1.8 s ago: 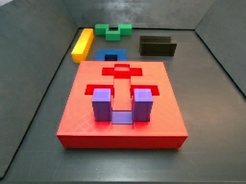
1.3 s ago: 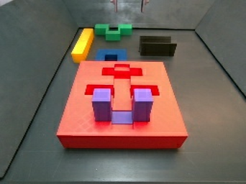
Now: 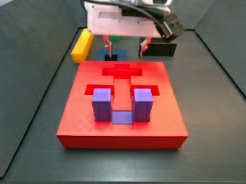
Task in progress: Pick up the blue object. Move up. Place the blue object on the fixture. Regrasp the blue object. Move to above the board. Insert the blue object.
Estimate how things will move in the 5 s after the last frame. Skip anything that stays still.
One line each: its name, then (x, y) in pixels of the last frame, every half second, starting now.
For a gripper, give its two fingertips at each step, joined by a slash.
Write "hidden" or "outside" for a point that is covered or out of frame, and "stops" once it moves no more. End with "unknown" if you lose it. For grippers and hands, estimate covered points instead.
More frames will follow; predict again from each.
blue U-shaped block: (111, 58) (111, 58) (111, 58) (111, 58) (111, 58) (111, 57) (111, 56) (110, 57) (108, 49) (109, 41) (111, 37)
gripper: (139, 57)/(112, 56) (136, 67)/(110, 66) (135, 71)/(110, 70) (136, 68)/(110, 67) (135, 68)/(109, 68) (129, 67)/(117, 67) (128, 65)/(116, 65) (126, 66)/(114, 65) (127, 55)/(114, 54) (126, 53)/(113, 52) (126, 53)/(113, 52)

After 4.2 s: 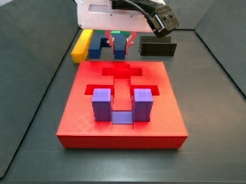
blue U-shaped block: (108, 44) (110, 40) (111, 35) (122, 25) (133, 20) (140, 17) (146, 16) (148, 15) (154, 20) (161, 31) (161, 36)
gripper: (126, 53)/(113, 52) (125, 53)/(113, 53) (127, 49)/(114, 48) (143, 29)/(129, 29) (153, 24)/(140, 23) (164, 11)/(151, 10) (168, 7)/(155, 8) (168, 11)/(157, 10) (174, 14)/(163, 13) (181, 28)/(170, 28) (181, 34)/(170, 34)

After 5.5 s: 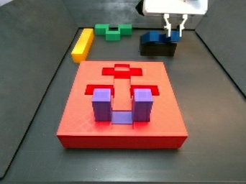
gripper: (179, 36)/(169, 36) (184, 37)/(160, 37) (193, 14)/(167, 14) (203, 10)/(175, 11) (211, 12)/(183, 14) (207, 9)/(181, 11) (202, 7)/(177, 10) (190, 17)/(165, 22) (186, 23)/(161, 27) (182, 28)/(158, 31) (179, 32)/(155, 34)

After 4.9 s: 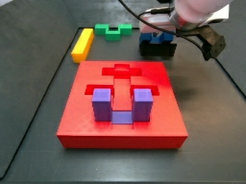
gripper: (179, 32)/(155, 34) (178, 35)/(153, 37) (172, 37)/(157, 38) (169, 38)/(159, 38) (170, 38)/(159, 39) (169, 38)/(158, 38) (179, 1)/(166, 1) outside outside outside outside

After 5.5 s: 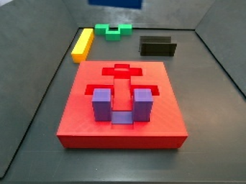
blue U-shaped block: (116, 0) (114, 20) (115, 37) (118, 48) (120, 54) (117, 52) (118, 51) (122, 49) (123, 51) (124, 50) (122, 44)
gripper: outside outside (142, 25)/(124, 24) (146, 41)/(130, 40) (145, 46)/(128, 45) (142, 43)/(126, 42) (141, 42)/(125, 41) (147, 38)/(131, 38) (146, 39)/(130, 39) (149, 42)/(133, 42) (147, 30)/(130, 31)

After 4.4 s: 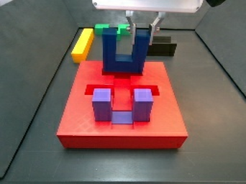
blue U-shaped block: (125, 51) (122, 45) (122, 44) (123, 47) (123, 50) (123, 52) (123, 54) (123, 54) (122, 57) (122, 64) (123, 69)
gripper: (149, 42)/(133, 42) (147, 34)/(130, 34) (147, 33)/(130, 33) (147, 36)/(130, 36) (149, 39)/(132, 39) (147, 42)/(131, 42) (147, 44)/(131, 44) (147, 45)/(131, 45) (145, 47)/(129, 47) (144, 58)/(129, 58) (145, 61)/(130, 62)

